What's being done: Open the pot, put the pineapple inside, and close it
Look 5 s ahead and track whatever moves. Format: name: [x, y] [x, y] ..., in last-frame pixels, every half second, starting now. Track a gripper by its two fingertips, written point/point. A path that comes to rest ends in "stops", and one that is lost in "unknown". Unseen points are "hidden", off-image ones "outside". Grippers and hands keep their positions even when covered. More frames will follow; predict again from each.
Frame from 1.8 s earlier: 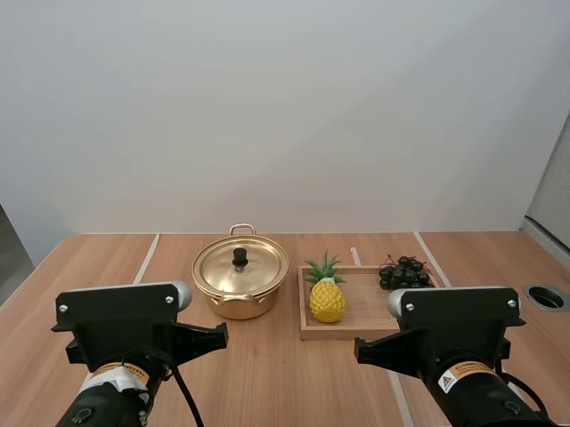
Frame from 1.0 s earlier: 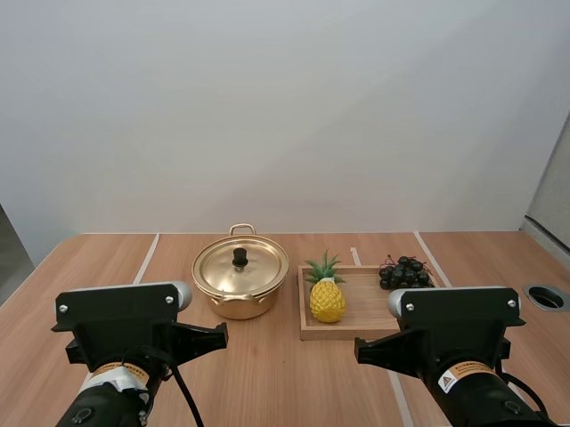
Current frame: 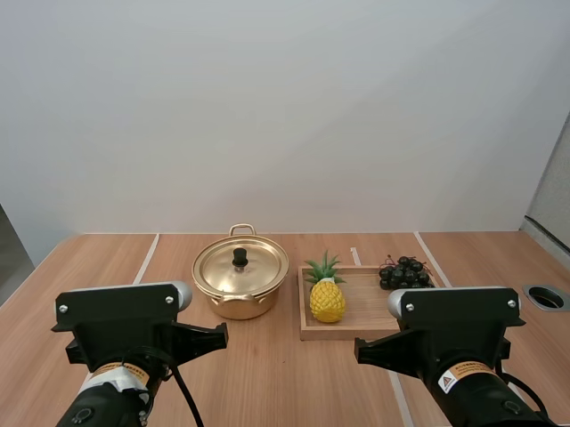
robot's left gripper: [171, 306]/[171, 306] [171, 306]/[171, 306] [171, 306]/[171, 306] [171, 306]/[171, 306] [171, 306]/[171, 306] [171, 306]/[171, 306] [171, 306]/[171, 306] [169, 306]/[169, 306] [148, 307]/[188, 304] [140, 301]/[195, 296] [72, 148]/[161, 164]
robot's right gripper: [406, 318]/[406, 318] [406, 318]/[406, 318] [406, 318]/[406, 318] [406, 318]/[406, 318] [405, 318]/[405, 318] [405, 317]/[405, 317] [405, 317]/[405, 317] [405, 317]/[405, 317] [383, 317]/[434, 318] [383, 317]/[437, 318] [401, 319]/[456, 307]

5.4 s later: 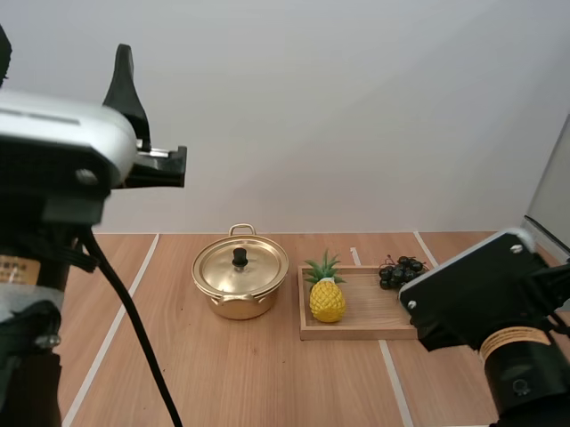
gold pot lid with black knob: [240, 265] [240, 265] [240, 265] [240, 265] [240, 265] [240, 265] [240, 265] [240, 265] [240, 265] [239, 262] [245, 205]
robot's left gripper: outside/[121, 53] [91, 88]/[168, 102] [144, 158]/[201, 173] [210, 210]/[246, 237] [223, 223]/[256, 238] [223, 238]/[253, 251] [225, 243]/[254, 257] [227, 243]/[256, 257] [228, 251]/[256, 264] [238, 252]/[249, 257] [239, 218]/[250, 224]
robot's right gripper: [452, 282]/[508, 252] [489, 112]/outside [462, 115]/[537, 86] [420, 189]/[474, 171] [412, 209]/[465, 193] [399, 212]/[452, 199] [396, 212]/[449, 200] [396, 212]/[448, 200] [396, 212]/[448, 200] [396, 213]/[448, 199] [396, 209]/[447, 194]

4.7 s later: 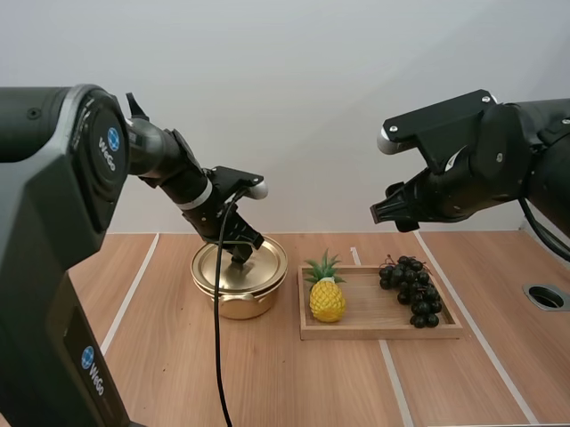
gold pot lid with black knob: [239, 262] [249, 167] hidden hidden hidden hidden hidden hidden hidden hidden hidden
robot's left gripper: [238, 252]/[249, 257] [244, 158]/[257, 164] outside outside outside stops
robot's right gripper: [396, 213]/[448, 199] [396, 209]/[447, 193] [396, 210]/[447, 193] [386, 209]/[437, 195] [385, 210]/[436, 197] [381, 222]/[429, 211] [374, 261]/[416, 253] [393, 248]/[434, 235] [404, 262]/[444, 250] [400, 279]/[437, 265] [394, 294]/[428, 278]

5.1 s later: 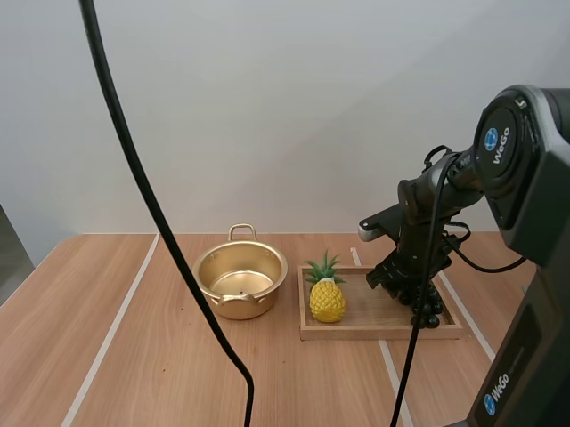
yellow toy pineapple: [327, 291] [327, 291] [327, 291] [327, 291] [327, 291] [327, 291] [329, 290] [333, 195] [317, 114] [255, 113] [244, 213]
robot's right gripper: [393, 294]/[427, 279] [392, 292]/[427, 277] [395, 227]/[434, 211] [314, 247]/[354, 240] [310, 289]/[346, 285] [309, 300]/[346, 296] [311, 310]/[344, 305] [309, 221]/[344, 215] [333, 82]/[378, 83] [245, 121]/[284, 105] [238, 246]/[264, 228]

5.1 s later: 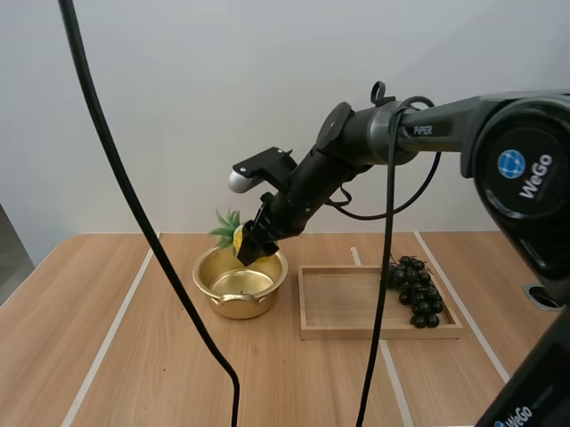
yellow toy pineapple: [244, 238] [250, 254] [249, 261] [249, 267] [248, 269] [247, 273] [245, 278] stops
robot's right gripper: [243, 260]/[268, 241] [248, 275]/[272, 256] [244, 287]/[266, 270] [247, 289]/[269, 271] [249, 289]/[272, 271] [249, 287]/[272, 267] [247, 219]/[271, 195] [314, 98]/[356, 90] outside outside outside

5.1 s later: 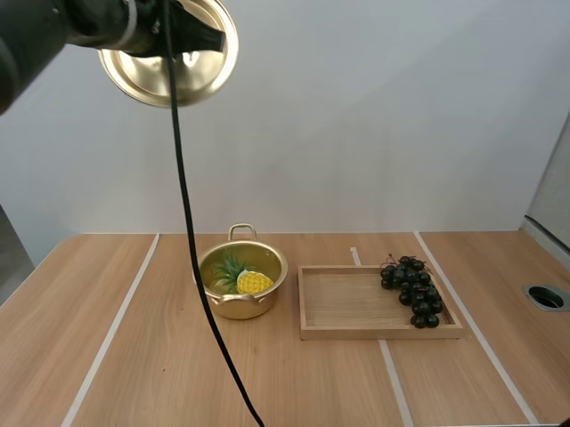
gold pot lid with black knob: [168, 44] [207, 147] [238, 231] [239, 242] [239, 254] [240, 261] stops
robot's left gripper: [159, 21]/[181, 27] [231, 168]/[245, 174] [235, 221]/[246, 226] [240, 230]/[251, 235] [241, 251]/[252, 256] [239, 251]/[249, 256] [233, 249]/[255, 260] [223, 159]/[256, 176] outside outside outside

